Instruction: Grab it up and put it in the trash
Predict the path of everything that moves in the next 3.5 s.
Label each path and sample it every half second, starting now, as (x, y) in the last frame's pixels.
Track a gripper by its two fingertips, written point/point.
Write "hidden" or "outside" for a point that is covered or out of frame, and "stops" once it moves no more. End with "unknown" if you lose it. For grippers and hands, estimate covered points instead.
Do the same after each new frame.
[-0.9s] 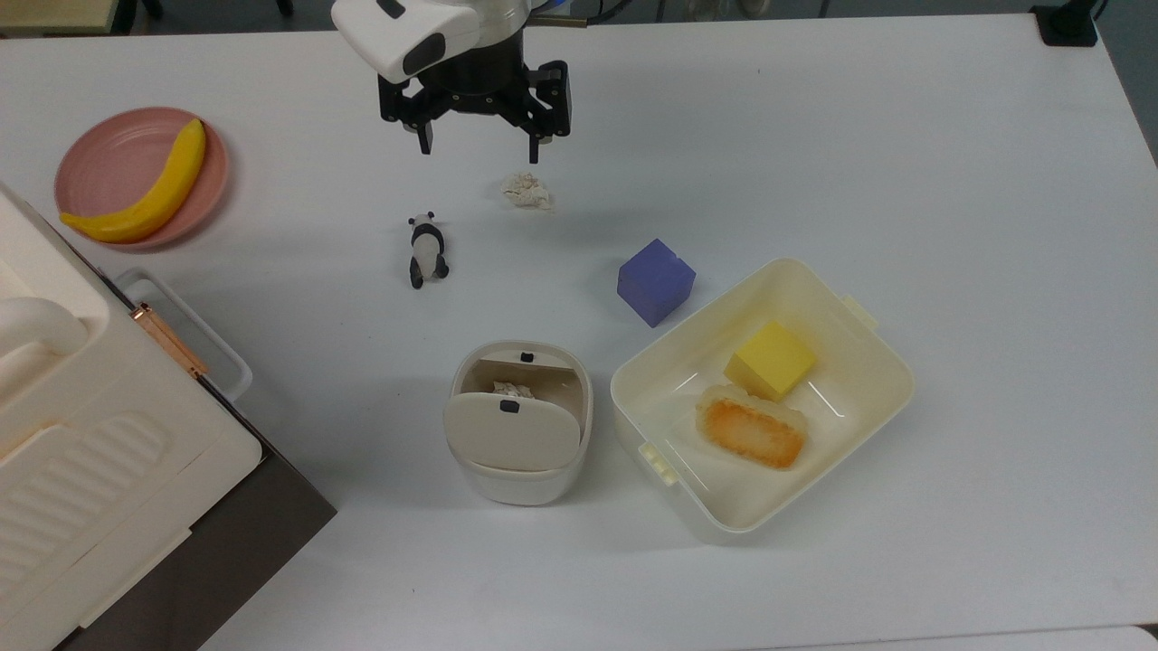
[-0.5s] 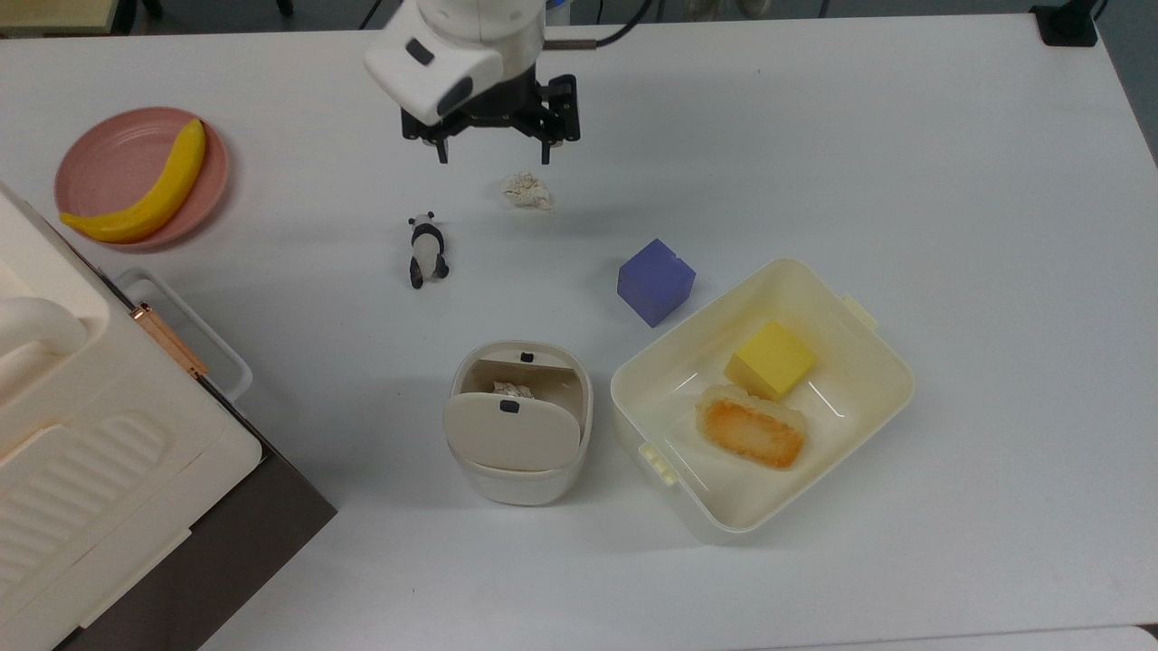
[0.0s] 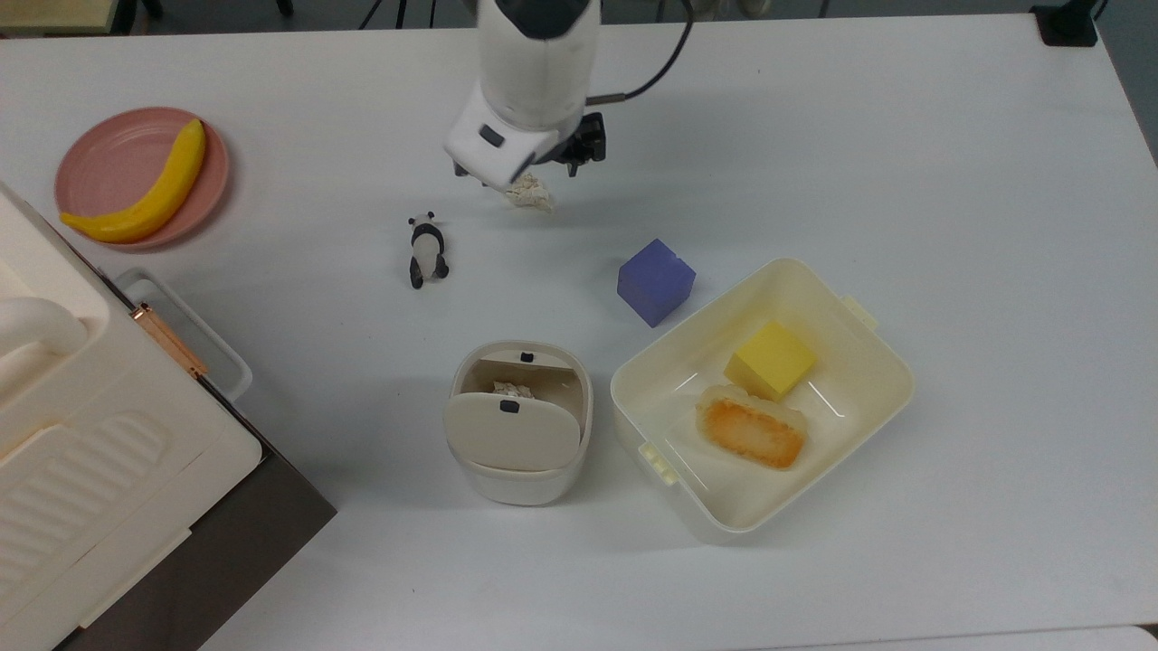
crumpled white paper: (525, 190) hidden hidden hidden (518, 277) (483, 329) (506, 381) (512, 391)
gripper: (487, 179)/(567, 170) (500, 194)/(566, 182) (506, 195)/(548, 183) (527, 205)/(531, 204) (524, 237)/(529, 236) (472, 352)/(486, 352) (439, 347)/(531, 354) (446, 193)/(541, 205)

